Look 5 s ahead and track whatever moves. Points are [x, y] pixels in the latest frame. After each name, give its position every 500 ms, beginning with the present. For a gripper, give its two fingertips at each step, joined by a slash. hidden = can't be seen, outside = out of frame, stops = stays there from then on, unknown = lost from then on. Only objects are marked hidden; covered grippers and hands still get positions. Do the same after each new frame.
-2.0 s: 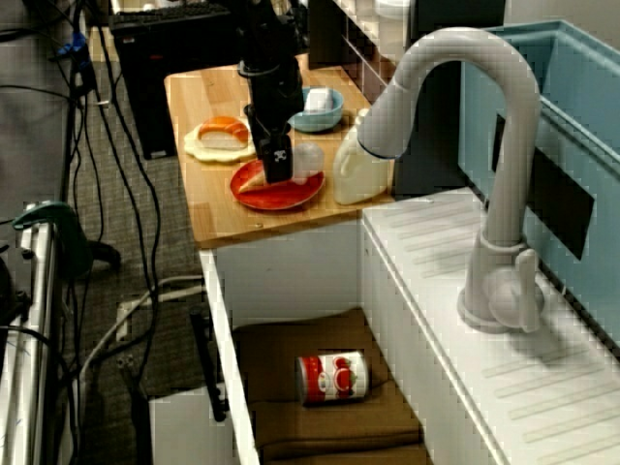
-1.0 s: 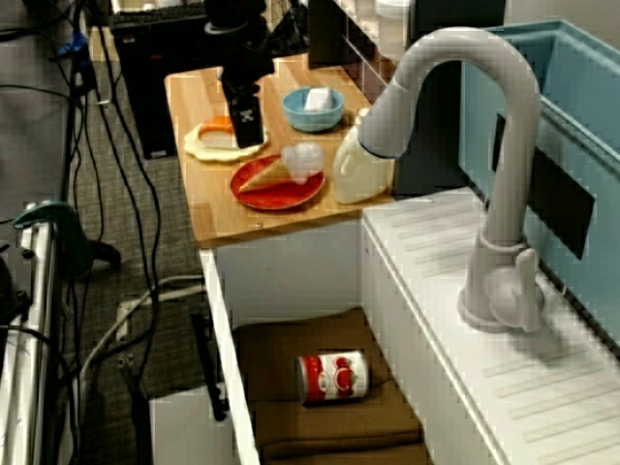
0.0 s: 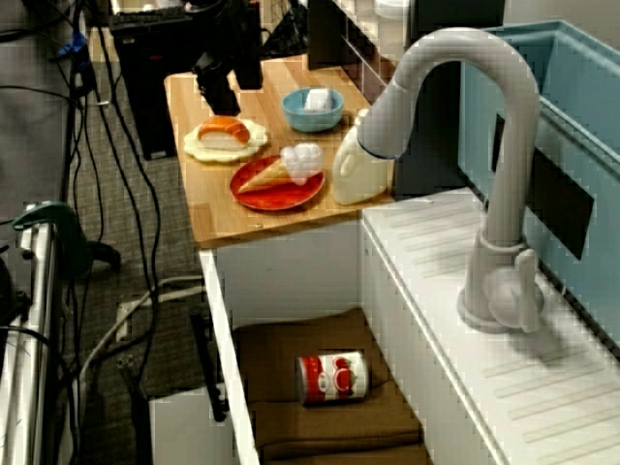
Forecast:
orange and white salmon sushi: [224, 133] [224, 133] [224, 133] [223, 133] [223, 134] [225, 130] [233, 129] [248, 134] [251, 138] [255, 154] [257, 152]
black robot gripper: [227, 114]/[251, 87] [219, 115]/[239, 88] [214, 127]/[230, 99] [218, 138]/[233, 111] [226, 145]/[236, 122] [229, 139]/[238, 119] [242, 138]/[245, 119] [262, 143]/[258, 124] [265, 147]/[259, 127] [270, 158]/[257, 137] [271, 154]/[255, 133]

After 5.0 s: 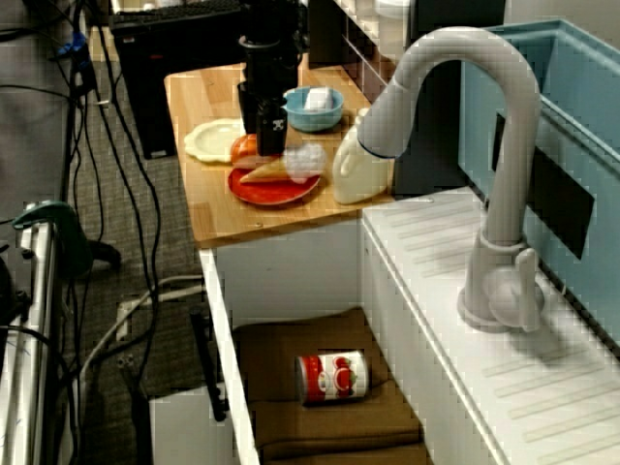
black robot gripper: [271, 154]/[255, 133] [268, 150]/[257, 127] [263, 142]/[262, 118] [268, 143]/[277, 118] [282, 145]/[291, 120] [295, 157]/[301, 132] [301, 160]/[305, 134] [302, 164]/[305, 138] [302, 170]/[305, 145] stops

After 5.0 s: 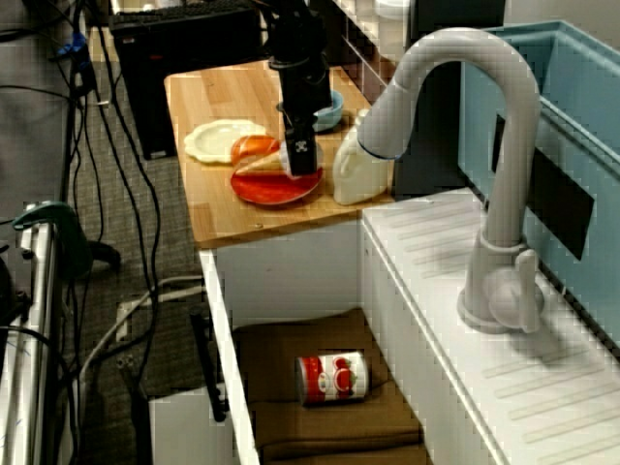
toy vanilla ice cream cone: [286, 161] [280, 127] [273, 106] [258, 107] [248, 102] [243, 101] [238, 106] [229, 122] stops
black robot gripper: [303, 174]/[304, 148] [299, 138]/[298, 114] [290, 116]/[288, 92] [273, 119]/[274, 94] [259, 113]/[262, 89] [253, 114]/[256, 89] [249, 119]/[252, 94] [252, 126]/[253, 100] [259, 130]/[260, 103] [263, 125]/[266, 100] [255, 124]/[264, 102]

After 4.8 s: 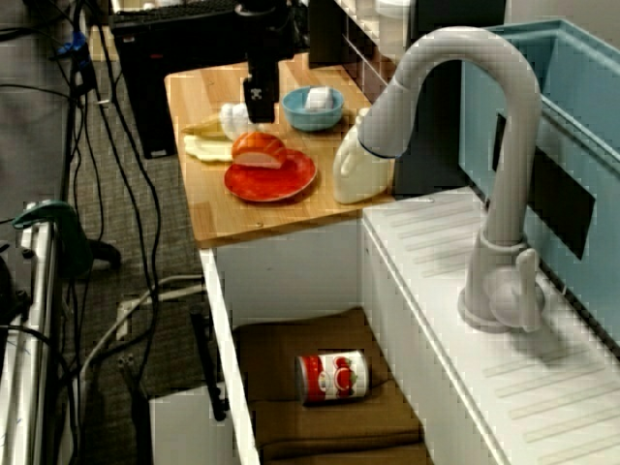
orange and white salmon sushi: [259, 151] [259, 151] [259, 151] [259, 151] [259, 151] [259, 151] [260, 150] [259, 145] [258, 139] [277, 148] [299, 159]
black robot gripper: [261, 122]/[267, 100] [249, 127]/[260, 105] [250, 134]/[260, 110] [251, 141]/[261, 116] [259, 149]/[267, 123] [258, 157]/[266, 132] [258, 158]/[264, 135] [257, 152]/[263, 130] [257, 146]/[262, 125] [279, 154]/[280, 133] [302, 166]/[301, 144]

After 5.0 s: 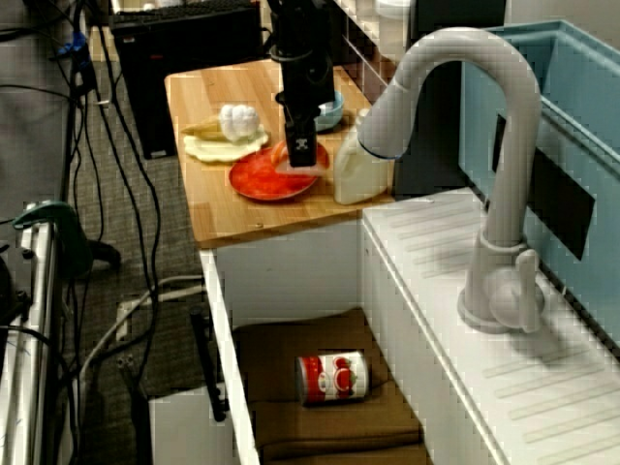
black robot gripper: [302, 166]/[301, 144] [295, 171]/[296, 147] [295, 154]/[295, 128] [298, 132]/[294, 107] [299, 129]/[288, 108] [296, 129]/[279, 109] [297, 130]/[274, 109] [315, 127]/[289, 107] [353, 136]/[322, 118] [369, 158]/[340, 137] [356, 158]/[330, 137]

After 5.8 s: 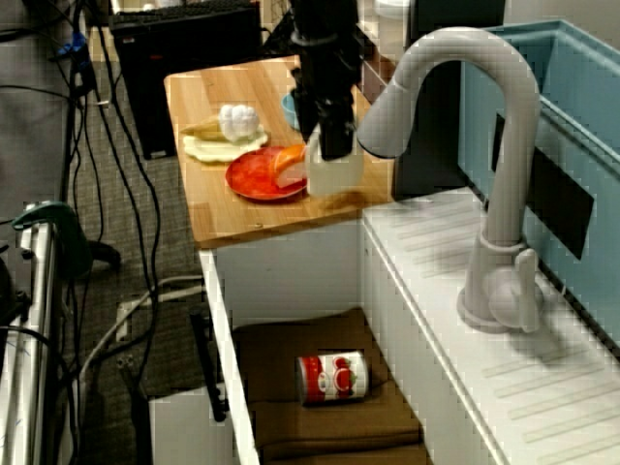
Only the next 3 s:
cream plastic milk jug: [334, 155] [307, 114] [282, 78] [273, 56] [271, 59] [270, 53] [268, 47]
black robot gripper: [336, 158]/[313, 139] [307, 115]/[285, 96] [280, 78]/[261, 60] [270, 58]/[252, 41] [267, 63]/[250, 45] [267, 56]/[249, 39] [264, 53]/[247, 35]

